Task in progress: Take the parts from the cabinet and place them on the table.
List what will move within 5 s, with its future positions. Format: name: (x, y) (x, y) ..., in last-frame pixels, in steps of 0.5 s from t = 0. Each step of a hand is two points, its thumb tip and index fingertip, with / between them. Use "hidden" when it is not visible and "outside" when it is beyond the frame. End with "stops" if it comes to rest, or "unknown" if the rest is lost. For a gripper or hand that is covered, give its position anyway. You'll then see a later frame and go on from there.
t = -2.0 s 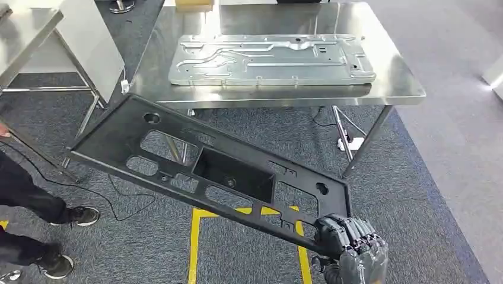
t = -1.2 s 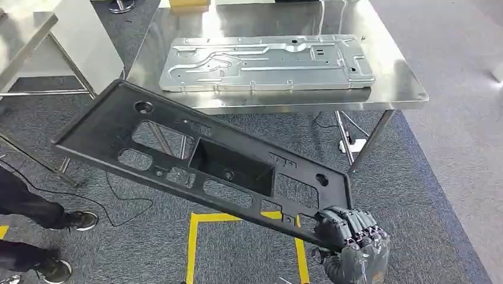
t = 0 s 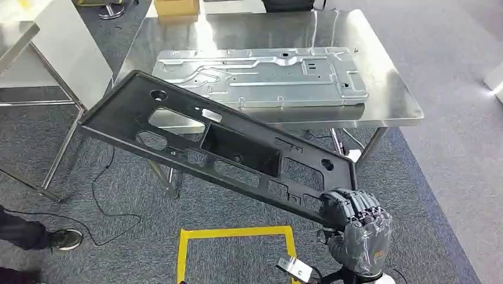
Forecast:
black plastic panel with cutouts: (229, 148) (235, 145) (240, 134) (248, 126) (253, 122) stops
right robot hand: (325, 217)/(322, 197) (327, 210)/(325, 191) (330, 201)/(328, 182) (334, 191)/(331, 172) (336, 186)/(333, 167) (337, 186)/(335, 168) (337, 186)/(335, 168) (336, 185)/(332, 167) stops

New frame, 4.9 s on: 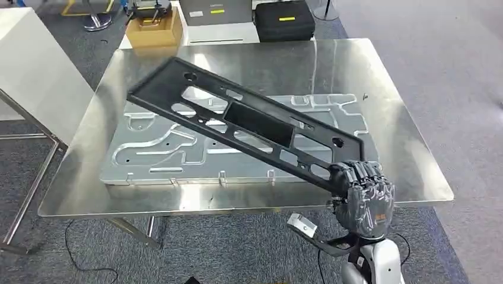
black plastic panel with cutouts: (253, 122) (248, 126) (248, 134) (241, 139) (253, 133) (266, 127) (262, 129) (270, 130) (265, 131) (268, 129) (272, 124)
right robot hand: (334, 185)/(330, 167) (332, 187)/(328, 168) (328, 188)/(324, 171) (321, 185)/(320, 168) (317, 171)/(315, 153) (320, 160)/(321, 144) (308, 172)/(313, 135) (291, 188)/(307, 138) (318, 209)/(360, 149) (330, 223)/(384, 159) (329, 227)/(384, 164)

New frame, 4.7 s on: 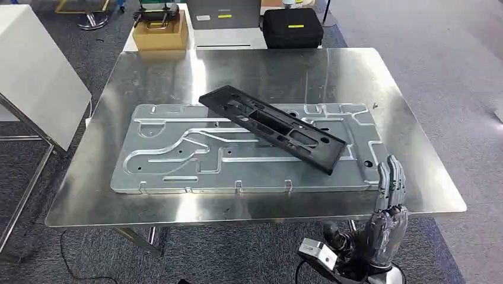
black plastic panel with cutouts: (272, 128) (271, 121) (271, 112) (271, 100) (271, 89) (270, 77) (267, 66) (264, 55) (271, 45) (271, 36) (269, 27)
right robot hand: (329, 227)/(383, 163) (329, 228)/(384, 164) (332, 229)/(387, 166) (336, 229)/(392, 167) (341, 230)/(397, 169) (358, 242)/(409, 188) (383, 261)/(427, 217) (409, 281)/(444, 246) outside outside outside

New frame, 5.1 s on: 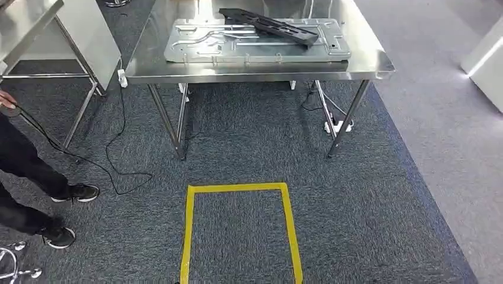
black plastic panel with cutouts: (269, 25) (265, 20) (260, 14) (232, 13) (198, 13) (156, 19) (113, 27) (64, 41) (16, 56) hidden hidden
human hand on the left: (16, 101)/(14, 107) (15, 96)/(14, 102) (14, 90)/(14, 97) outside outside outside outside outside outside outside outside

